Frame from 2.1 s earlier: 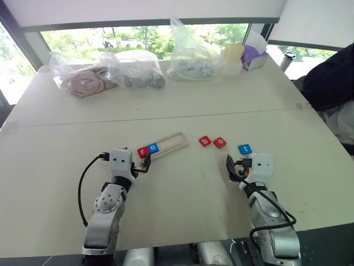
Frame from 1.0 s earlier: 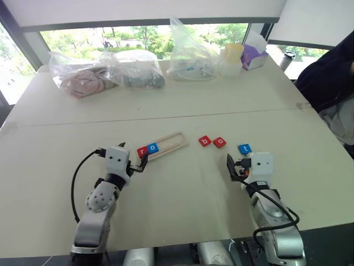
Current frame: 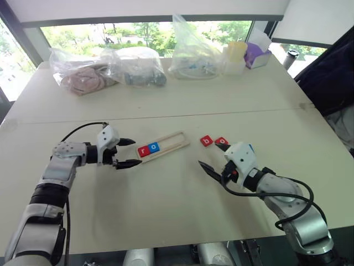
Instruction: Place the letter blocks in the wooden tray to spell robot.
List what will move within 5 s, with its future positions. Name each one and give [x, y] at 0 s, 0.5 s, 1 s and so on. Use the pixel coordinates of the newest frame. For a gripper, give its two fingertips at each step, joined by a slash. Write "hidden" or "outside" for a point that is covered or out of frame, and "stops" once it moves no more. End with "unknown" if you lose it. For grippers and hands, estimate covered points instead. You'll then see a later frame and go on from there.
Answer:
wooden tray: [163, 147] [163, 147] [163, 147] [163, 148] [163, 149] [168, 155] [180, 173] [181, 175] [175, 176] [171, 176] [172, 176]
red letter r block: [144, 151] [144, 151] [144, 152] [144, 153] [145, 153] [148, 158] [158, 173] [159, 175] [153, 177] [149, 178] [150, 178]
blue letter o block: [154, 147] [154, 147] [154, 148] [154, 149] [155, 149] [159, 155] [169, 172] [170, 174] [165, 175] [161, 176] [162, 176]
red letter b block: [206, 141] [206, 141] [206, 141] [206, 143] [206, 143] [206, 143] [206, 143] [206, 143] [200, 143] [195, 142] [196, 143]
red letter o block: [221, 142] [221, 142] [221, 143] [221, 144] [221, 144] [221, 145] [221, 145] [220, 145] [214, 144] [210, 144] hidden
blue letter t block: [247, 149] [247, 149] [247, 149] [246, 150] [246, 151] [246, 151] hidden hidden hidden [234, 147] [235, 147]
left gripper: [136, 142]/[142, 161] [141, 142]/[147, 161] [143, 144]/[149, 163] [144, 145]/[150, 164] [144, 147]/[151, 166] [147, 151]/[153, 169] [158, 165]/[160, 186] [160, 166]/[160, 189] [149, 170]/[150, 195] [135, 172]/[138, 197] [128, 170]/[135, 193]
right gripper: [198, 161]/[215, 144] [196, 162]/[212, 146] [195, 164]/[211, 146] [195, 164]/[211, 146] [194, 164]/[211, 146] [195, 165]/[211, 146] [202, 162]/[217, 144] [200, 161]/[218, 143] [195, 151]/[212, 138] [188, 146]/[203, 136] [186, 145]/[197, 137]

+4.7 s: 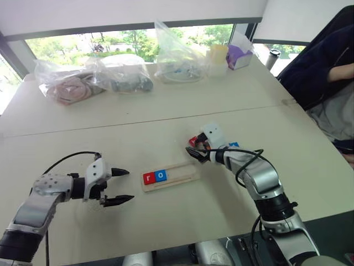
wooden tray: [170, 176] [173, 176] [174, 175] [175, 175] [176, 175] [178, 174] stops
red letter r block: [149, 178] [151, 178] [152, 177] [154, 176] [155, 176] [156, 176] stops
blue letter o block: [160, 176] [163, 176] [164, 175] [165, 174] [166, 174] [167, 174] stops
red letter b block: [195, 142] [196, 143] [212, 155] [227, 167] [226, 167] [227, 167] [226, 167] [226, 168] [227, 169] [219, 168] [207, 166]
red letter o block: [210, 144] hidden hidden [216, 142] [216, 142] [218, 142] [219, 142] [221, 142] [221, 142] hidden hidden
blue letter t block: [234, 147] [236, 147] hidden hidden [241, 148] [242, 148] hidden hidden hidden hidden hidden
left gripper: [130, 172]/[135, 196] [127, 168]/[134, 190] [132, 165]/[139, 187] [136, 162]/[143, 185] [137, 159]/[144, 181] [139, 158]/[146, 181] [141, 157]/[148, 181] [142, 156]/[149, 180] [143, 157]/[150, 181] stops
right gripper: [185, 147]/[200, 136] [186, 144]/[195, 137] [202, 154]/[212, 148] [217, 165]/[228, 158] [224, 173]/[230, 155] [227, 179]/[228, 157] [223, 176]/[221, 159] [212, 167]/[210, 153] [219, 174]/[215, 153] [220, 179]/[216, 156] [208, 175]/[205, 158]

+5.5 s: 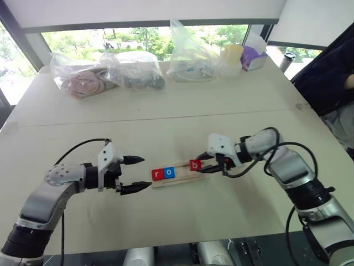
red letter b block: [195, 165] [183, 169] [180, 170] stops
red letter o block: hidden [219, 142] [219, 142] [219, 142] [219, 142] [219, 142] [219, 142] [220, 143] [226, 157] [230, 166] [229, 166]
left gripper: [145, 160]/[153, 183] [146, 163]/[153, 188] [147, 163]/[153, 188] [147, 163]/[153, 188] [147, 163]/[154, 188] [148, 162]/[155, 187] [150, 161]/[156, 186] [151, 161]/[157, 186] [153, 160]/[159, 185] [154, 158]/[160, 183] [155, 157]/[161, 181]
right gripper: [196, 171]/[195, 159] [185, 176]/[184, 163] [183, 176]/[181, 163] [181, 177]/[180, 164] [181, 181]/[179, 161] [198, 155]/[207, 137] [209, 142]/[223, 131] [211, 146]/[221, 138] [218, 157]/[227, 151] [216, 168]/[229, 156] [223, 178]/[229, 158]

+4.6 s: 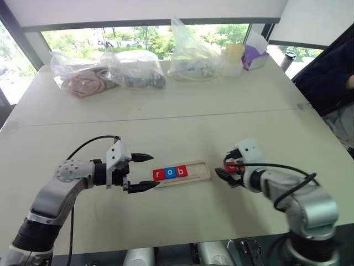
red letter o block: [230, 166] [229, 166] [228, 166] [205, 168] [195, 169] [192, 169] stops
right gripper: [215, 169]/[229, 155] [225, 181]/[229, 158] [226, 175]/[228, 161] [206, 174]/[205, 162] [196, 175]/[195, 163] [192, 176]/[191, 163] [190, 174]/[190, 162] [191, 176]/[189, 163] [196, 173]/[194, 155] [208, 142]/[218, 123] [227, 145]/[240, 135]

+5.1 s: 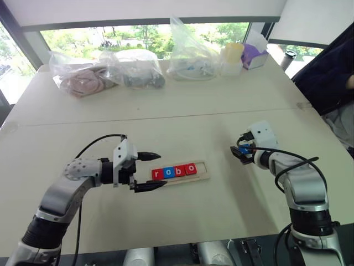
blue letter t block: [245, 149] [247, 149] [237, 156] [229, 162] [224, 164] [221, 163] [218, 161] [203, 168] stops
right gripper: [231, 147]/[244, 139] [239, 146]/[249, 142] [228, 153]/[241, 143] [219, 158]/[235, 143] [218, 169]/[226, 148] [219, 168]/[223, 152] [220, 168]/[219, 156] [204, 174]/[203, 162] [202, 174]/[202, 162] [201, 176]/[200, 160] [199, 180]/[197, 155]

